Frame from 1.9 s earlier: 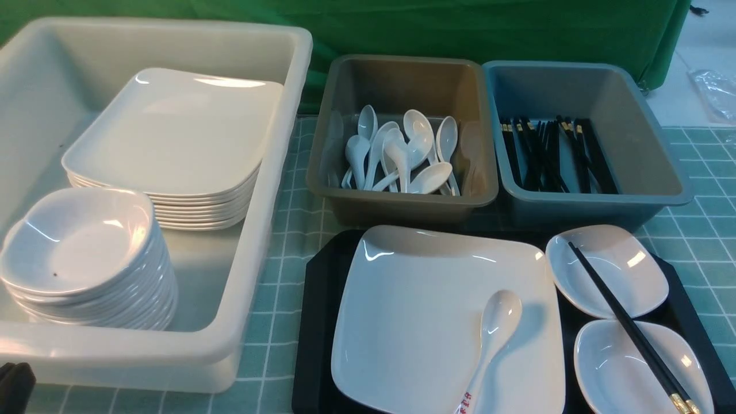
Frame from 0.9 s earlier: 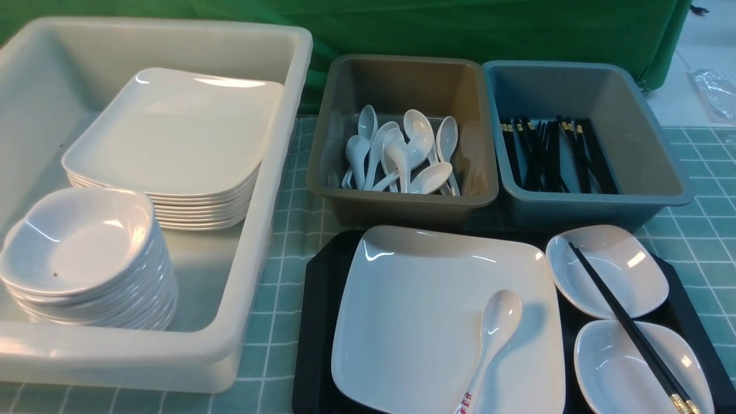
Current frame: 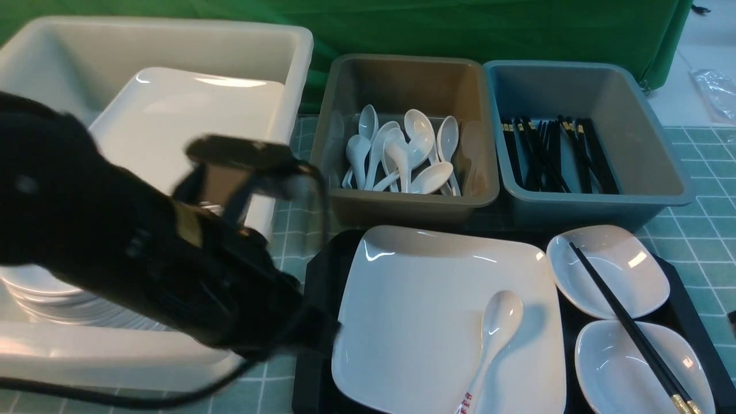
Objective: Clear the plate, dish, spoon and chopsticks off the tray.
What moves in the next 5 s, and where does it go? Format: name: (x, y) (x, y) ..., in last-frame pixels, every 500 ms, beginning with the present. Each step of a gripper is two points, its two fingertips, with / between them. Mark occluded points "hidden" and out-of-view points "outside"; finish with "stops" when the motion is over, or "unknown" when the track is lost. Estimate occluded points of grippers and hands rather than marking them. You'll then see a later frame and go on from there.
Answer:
black chopsticks: (634, 331) (634, 330) (639, 304) (652, 152) (569, 84) (551, 105) (534, 127) stops
white spoon: (490, 347) (490, 347) (490, 347) (490, 347) (490, 347) (490, 347) (490, 347) (467, 241) (443, 128) (407, 95) (375, 147)
robot's left gripper: (289, 322)/(289, 322) (364, 407)/(364, 407) (372, 393)/(372, 393) (376, 383)/(377, 384) (381, 393)/(382, 393) (421, 380)/(422, 380) (452, 411)/outside (440, 395)/outside (451, 291)/(464, 297) (396, 115)/(407, 116) (363, 146)/(401, 148)
robot's right gripper: outside (636, 331)/(682, 322) (634, 346)/(645, 344) (642, 179)/(655, 177) (559, 97)/(574, 96) (648, 64)/(655, 63) outside outside outside (691, 80)/(714, 77) (605, 87)/(638, 86)

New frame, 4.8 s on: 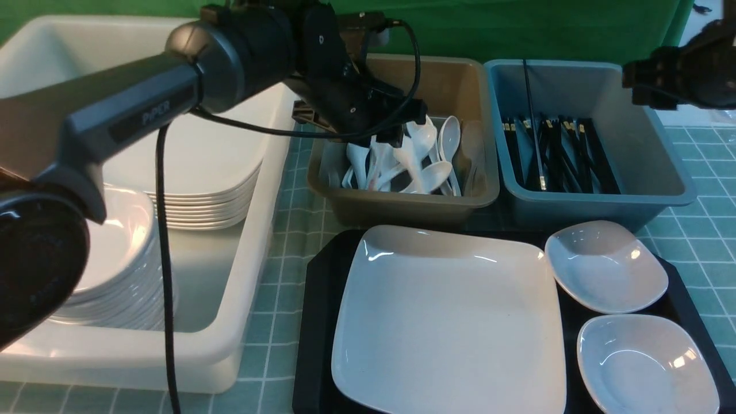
black chopsticks: (534, 127) (534, 127) (534, 135) (536, 149) stops
small white dish: (646, 367) (646, 367) (646, 367) (646, 367) (646, 367) (646, 367) (646, 367) (672, 366) (445, 164) (146, 158) (69, 206)
robot's left gripper: (375, 140)/(400, 141) (355, 162)/(382, 164) (364, 150)/(364, 150) (379, 159)/(380, 159) (413, 259)/(413, 260) (371, 291)/(372, 292) (203, 245)/(204, 245) (121, 227)/(122, 227) (25, 204)/(26, 203) outside outside
robot's right gripper: (642, 70)/(679, 68) (542, 133)/(570, 132) (544, 160)/(549, 160) (549, 178)/(586, 175) (706, 123)/(710, 122) (596, 378)/(639, 348) (580, 405)/(608, 382) (612, 364)/(621, 357) (488, 121)/(495, 116) (96, 131)/(102, 124) (23, 203)/(32, 189)

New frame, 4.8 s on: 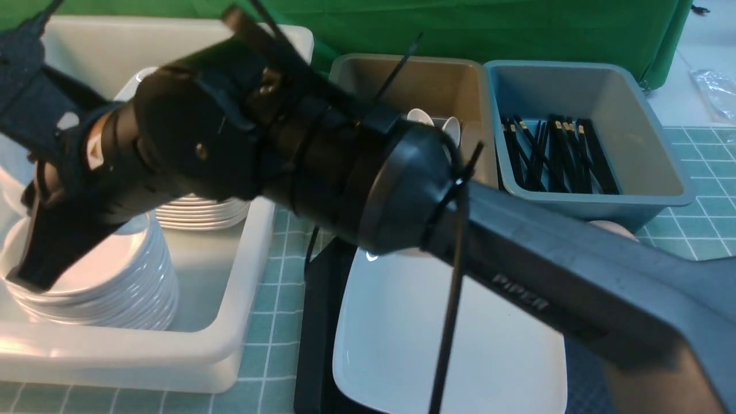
small white dish: (67, 186) (74, 236) stops
small white dish: (606, 267) (606, 267) (606, 267) (606, 267) (606, 267) (598, 232) (426, 125) (95, 169) (75, 227) stops
robot's left gripper: outside outside outside (100, 279)/(102, 279) (103, 261)/(104, 261) (98, 260)/(99, 260) (43, 224)/(45, 223) outside outside outside (153, 254)/(154, 254)
robot's right gripper: (30, 178)/(36, 170) (12, 249)/(52, 191) (382, 43)/(387, 37) (613, 271)/(647, 255) (579, 300)/(614, 274) (586, 267)/(596, 260) (382, 69)/(388, 64) (46, 176)/(51, 168) (16, 216)/(41, 174) (94, 170)/(142, 112) (638, 153)/(644, 150)

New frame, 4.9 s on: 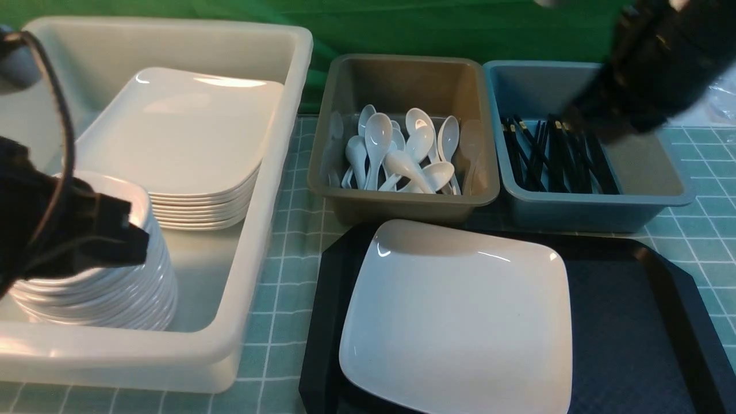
white square plate: (459, 321) (459, 321) (469, 356) (508, 359) (547, 361) (562, 363) (573, 366) (575, 359) (549, 313) (522, 266) (414, 112)
robot's left gripper: (129, 247)/(130, 247) (281, 306)/(282, 306) (287, 316)/(288, 316) (291, 321)/(292, 321) (384, 265)/(385, 265) (414, 257)/(451, 272) (445, 287)/(479, 303) (470, 304)/(481, 307) (489, 250)/(491, 251) (478, 174)/(479, 175) (348, 1)/(350, 0)
robot's right gripper: (584, 105)/(589, 103) (582, 294)/(627, 292) (556, 312)/(565, 311) (643, 353)/(674, 345) (673, 292)/(718, 279) outside outside outside outside outside outside

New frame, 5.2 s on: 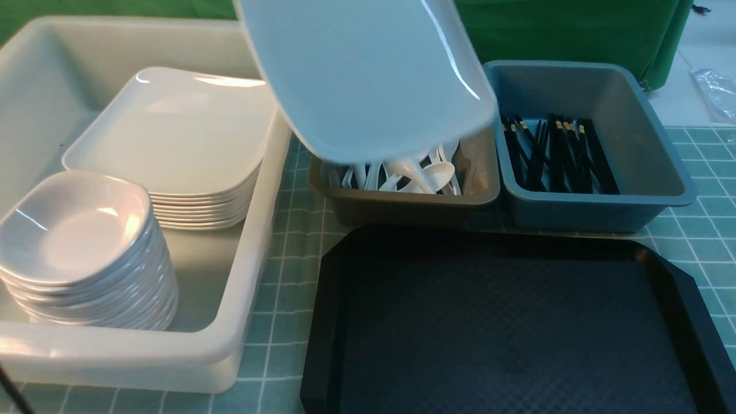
white square plate: (363, 53) (201, 22) (126, 53) (155, 78) (178, 97) (177, 110) (176, 123) stops
robot's left gripper: outside outside outside (46, 46)/(48, 45) (77, 131)/(87, 126) (36, 161)/(75, 150) outside (57, 197)/(57, 197) (16, 333)/(18, 334) (12, 340)/(14, 341) outside

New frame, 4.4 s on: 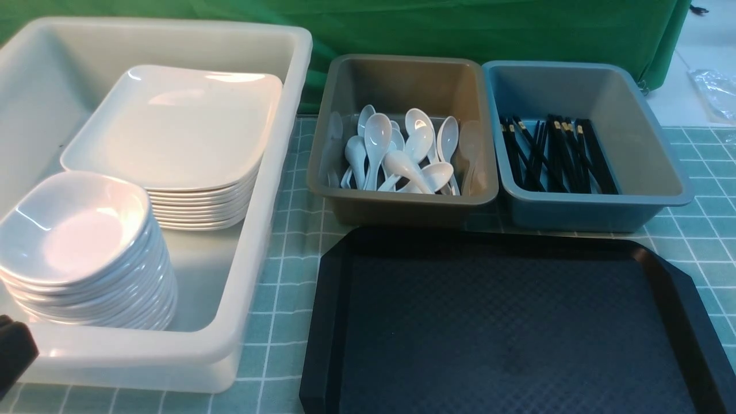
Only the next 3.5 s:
robot's left gripper: (15, 340)/(16, 341) outside (30, 378)/(32, 378) stops

